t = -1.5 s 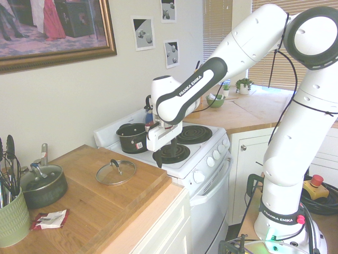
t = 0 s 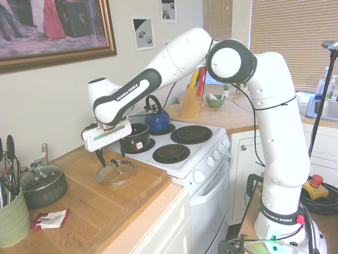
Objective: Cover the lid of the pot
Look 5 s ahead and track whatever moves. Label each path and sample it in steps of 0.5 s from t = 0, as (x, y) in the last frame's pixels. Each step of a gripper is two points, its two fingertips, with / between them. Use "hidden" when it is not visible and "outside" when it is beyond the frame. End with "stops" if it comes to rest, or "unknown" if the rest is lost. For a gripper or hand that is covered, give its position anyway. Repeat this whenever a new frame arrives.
glass lid with black handle: (116, 173) (116, 172) (117, 172) (117, 170) (117, 168) (122, 142) (137, 123) (133, 129) stops
robot gripper: (105, 167)/(124, 157) (108, 173)/(126, 163) (112, 170)/(124, 164) (113, 167)/(121, 163) (114, 164)/(119, 162) (118, 137)/(123, 135) (133, 119)/(138, 117) (130, 126)/(134, 124) stops

